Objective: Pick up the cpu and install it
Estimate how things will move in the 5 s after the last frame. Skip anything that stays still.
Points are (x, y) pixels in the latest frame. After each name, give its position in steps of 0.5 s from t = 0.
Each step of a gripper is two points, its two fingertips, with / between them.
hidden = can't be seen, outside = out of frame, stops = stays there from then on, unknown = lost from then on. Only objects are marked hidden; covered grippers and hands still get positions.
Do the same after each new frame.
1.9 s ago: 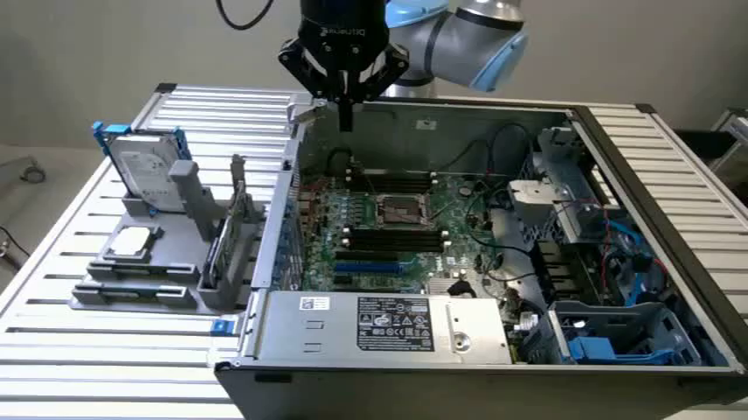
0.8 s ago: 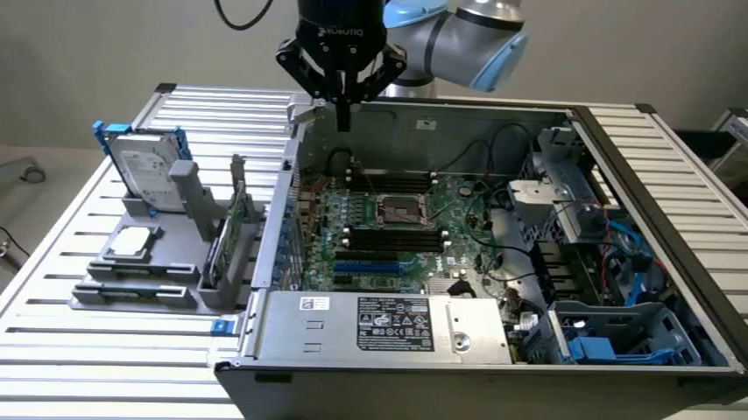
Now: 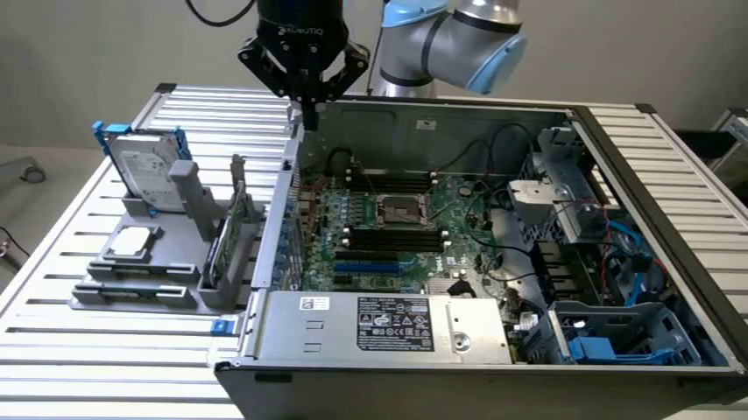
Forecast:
gripper: (311, 129)/(310, 129) (291, 129)/(290, 129) (271, 129)/(270, 129) (251, 129)/(251, 129) (232, 129)/(231, 129) (212, 129)/(212, 129) (194, 129)/(193, 129) (176, 129)/(175, 129) (158, 130)/(157, 130) (140, 130)/(140, 130) (124, 131)/(123, 131)

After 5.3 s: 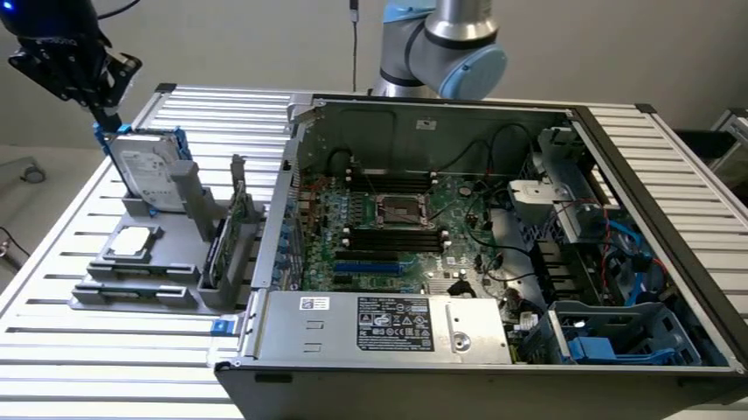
gripper: (113, 132)/(113, 132) (99, 134)/(98, 134) (99, 134)/(98, 134) (99, 134)/(98, 134) (102, 134)/(96, 134) (110, 135)/(87, 132) (117, 134)/(78, 130) (120, 135)/(75, 131) (121, 141)/(77, 137) (122, 147)/(77, 144) (121, 155)/(77, 152)

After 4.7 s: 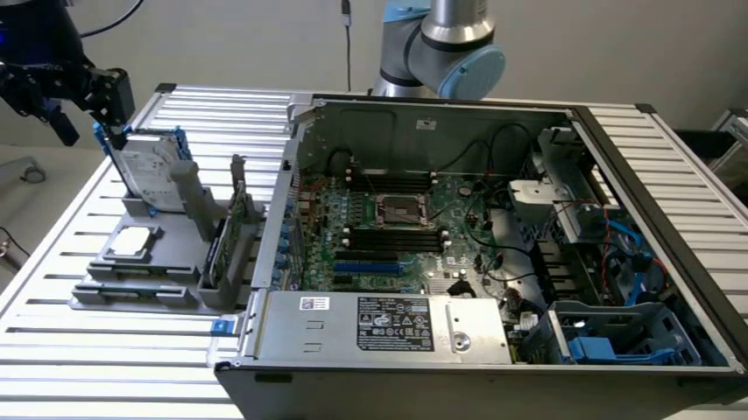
gripper: (122, 150)/(77, 147) (121, 159)/(76, 156) (121, 170)/(76, 167) (122, 178)/(77, 176) (123, 187)/(78, 185) (124, 194)/(79, 193) (126, 201)/(81, 200) (129, 206)/(84, 205) (132, 211)/(88, 210) (134, 215)/(91, 214) (137, 220)/(94, 219)

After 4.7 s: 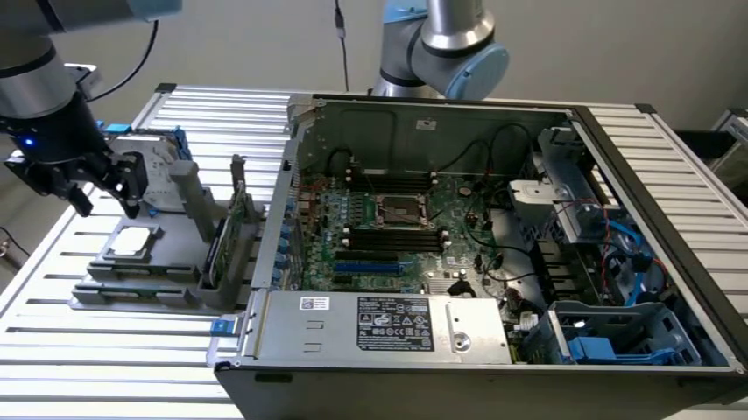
gripper: (135, 217)/(92, 216) (138, 221)/(95, 220) (140, 225)/(98, 225) (143, 229)/(102, 228) (145, 233)/(105, 232) (148, 237)/(108, 236) (150, 240)/(110, 240) stops

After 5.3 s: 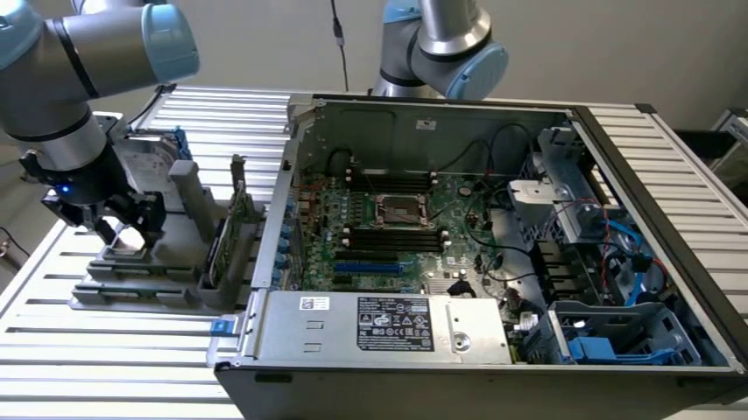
silver square CPU: (130, 241) (130, 241) (130, 241) (130, 241) (130, 241) (128, 238) (126, 233) (124, 228) (119, 220) (112, 209) (106, 199)
gripper: (154, 244)/(115, 243) (154, 245)/(115, 243) (154, 245)/(115, 243) (152, 245)/(117, 244) (151, 245)/(119, 244) (151, 245)/(120, 244) (150, 243)/(119, 242) (147, 237)/(115, 235) (141, 227)/(109, 226) (135, 216)/(101, 215) (128, 205)/(94, 204)

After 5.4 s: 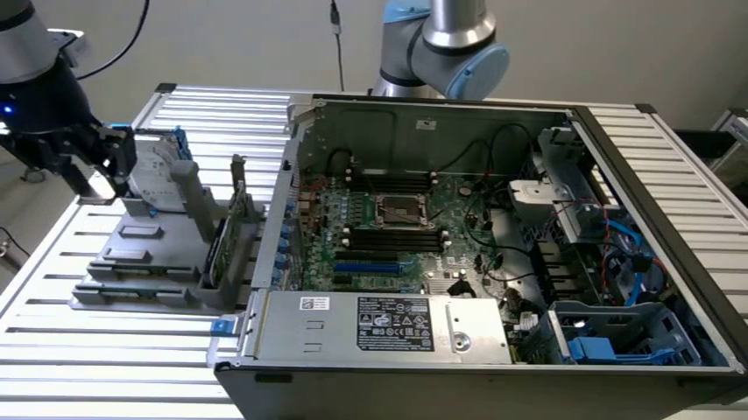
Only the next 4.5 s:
silver square CPU: (101, 190) (101, 177) (105, 163) (115, 149) (127, 137) (145, 131) (164, 128) (185, 128) (206, 127) (227, 127)
gripper: (124, 196)/(88, 194) (123, 183)/(86, 181) (129, 170)/(91, 168) (140, 156)/(101, 153) (153, 142)/(112, 139) (169, 135)/(128, 132) (190, 134)/(149, 131) (210, 134)/(169, 131) (231, 134)/(190, 131) (252, 133)/(211, 130)

